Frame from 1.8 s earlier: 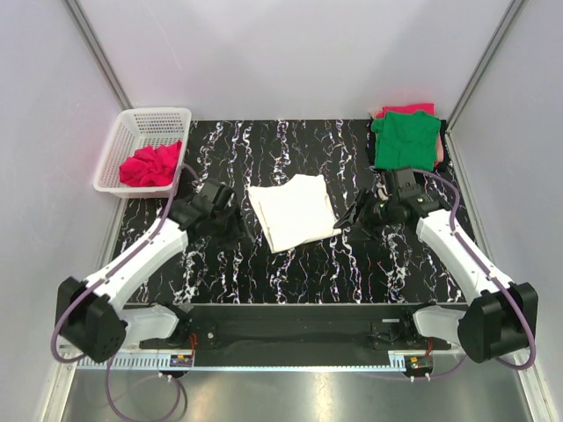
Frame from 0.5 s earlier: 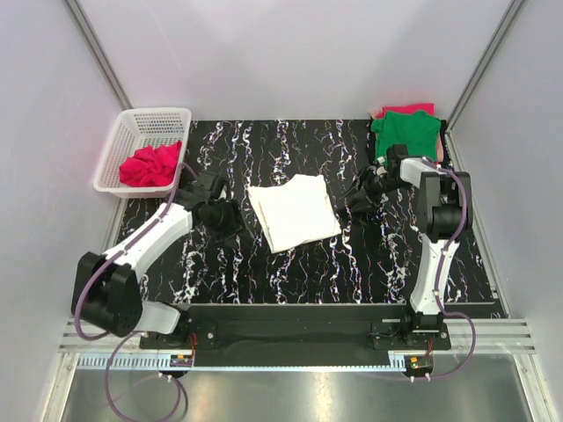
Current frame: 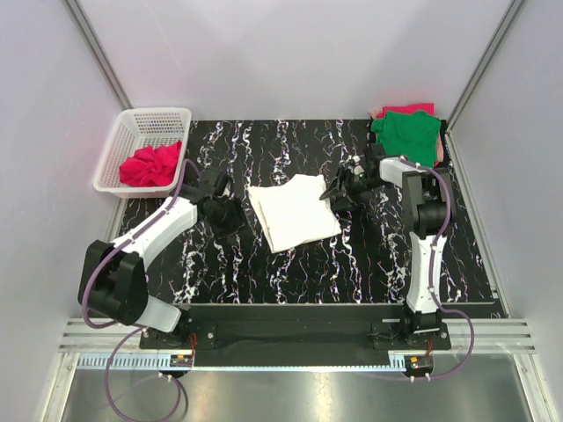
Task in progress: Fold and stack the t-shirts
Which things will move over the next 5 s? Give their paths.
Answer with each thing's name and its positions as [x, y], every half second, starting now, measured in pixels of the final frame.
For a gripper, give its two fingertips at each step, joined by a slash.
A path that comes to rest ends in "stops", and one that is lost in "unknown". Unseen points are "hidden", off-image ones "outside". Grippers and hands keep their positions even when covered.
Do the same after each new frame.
folded white t-shirt: [294, 212] [294, 212] [284, 214] [282, 215] [282, 206] [289, 187] [303, 177] [318, 171] [334, 161] [350, 153] [365, 145]
robot's left gripper: [239, 244]/[254, 235] [235, 245]/[251, 237] [234, 245]/[249, 236] [231, 255]/[246, 247] [232, 254]/[247, 245] [232, 253]/[246, 244] [231, 258]/[245, 249] [231, 260]/[245, 251] [230, 269]/[244, 260] [230, 273]/[245, 265] [232, 279]/[247, 272]
robot's right gripper: [321, 200]/[331, 210] [319, 202]/[328, 213] [308, 209]/[317, 218] [311, 217]/[311, 217] [309, 207]/[309, 207] [316, 181]/[316, 181] [333, 170]/[333, 170] [344, 168]/[344, 168] [351, 148]/[351, 148] [378, 144]/[378, 144] [378, 135]/[378, 135]

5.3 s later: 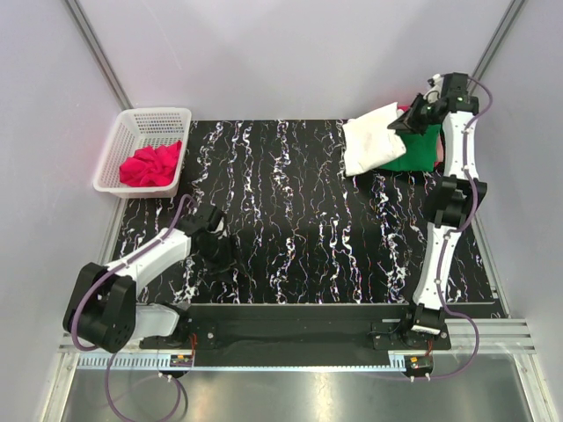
folded white t-shirt: [372, 140] [384, 138] [396, 136] [409, 135] [406, 137] stops
robot's left gripper: [233, 281]/[248, 274] [235, 285]/[250, 278] [236, 287]/[251, 281] [238, 285]/[253, 279] [239, 284]/[254, 278] [239, 284]/[254, 278] [239, 284]/[253, 278] [237, 289]/[251, 283] [235, 292]/[250, 286] [234, 294]/[248, 288] [232, 297]/[246, 290]
robot's right gripper: [390, 127]/[390, 127] [418, 125]/[418, 125] [432, 125]/[432, 125] [436, 124]/[436, 124] [434, 128]/[434, 128] [433, 127]/[439, 134] [448, 91]/[457, 100] [408, 104]/[408, 104] [408, 110]/[408, 110] [410, 117]/[410, 117] [410, 118]/[410, 118]

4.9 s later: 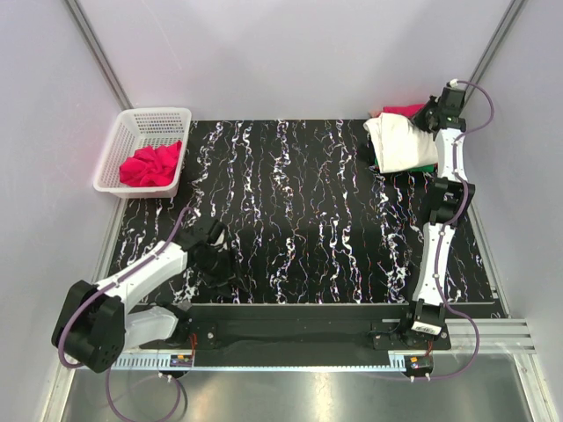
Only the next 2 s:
robot's left gripper: [232, 295]/[247, 289] [232, 297]/[246, 290] [234, 292]/[249, 285] [229, 287]/[245, 281] [229, 258]/[246, 253]
robot's right gripper: [410, 118]/[410, 118] [409, 118]/[412, 120] [415, 107]/[421, 111] [405, 128]/[410, 132] [373, 166]/[381, 171]

